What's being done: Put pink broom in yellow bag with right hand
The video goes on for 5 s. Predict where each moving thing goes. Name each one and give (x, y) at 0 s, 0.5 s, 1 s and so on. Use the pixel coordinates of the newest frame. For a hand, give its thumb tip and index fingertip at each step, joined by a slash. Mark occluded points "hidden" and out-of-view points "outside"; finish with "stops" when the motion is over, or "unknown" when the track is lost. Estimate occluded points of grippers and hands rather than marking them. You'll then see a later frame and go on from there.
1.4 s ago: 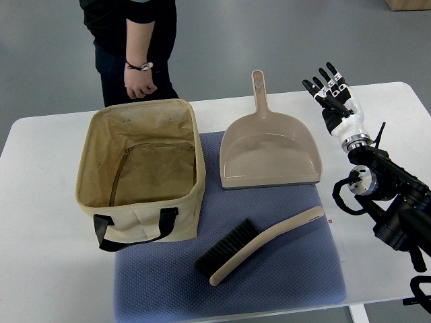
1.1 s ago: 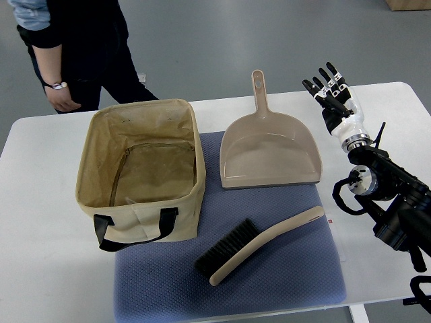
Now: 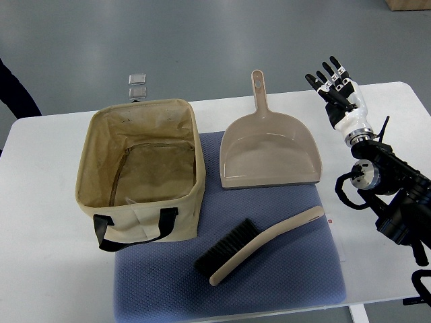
pink broom with black bristles: (253, 244) (253, 244) (253, 244) (253, 244) (253, 244) (253, 244) (253, 244) (256, 244) (272, 202) (290, 117) (242, 76)
black and white robot hand: (320, 92)/(306, 76) (321, 92)/(311, 69) (301, 132)/(294, 81) (296, 215)/(253, 172) (292, 245)/(247, 210) (288, 241)/(254, 218) (285, 236)/(263, 223) (287, 228)/(271, 221) (304, 185)/(290, 178) (324, 106)/(311, 97) (279, 67)/(266, 56)

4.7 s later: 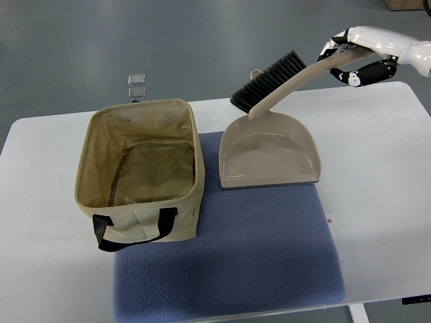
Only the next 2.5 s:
pink broom with black bristles: (296, 79) (204, 74) (141, 131) (157, 154) (153, 154) (154, 152)
black and white robot hand: (331, 71)/(319, 61) (242, 64)/(229, 53) (181, 107)/(166, 99) (184, 125)/(163, 110) (204, 90)/(191, 54) (262, 63)/(272, 26)

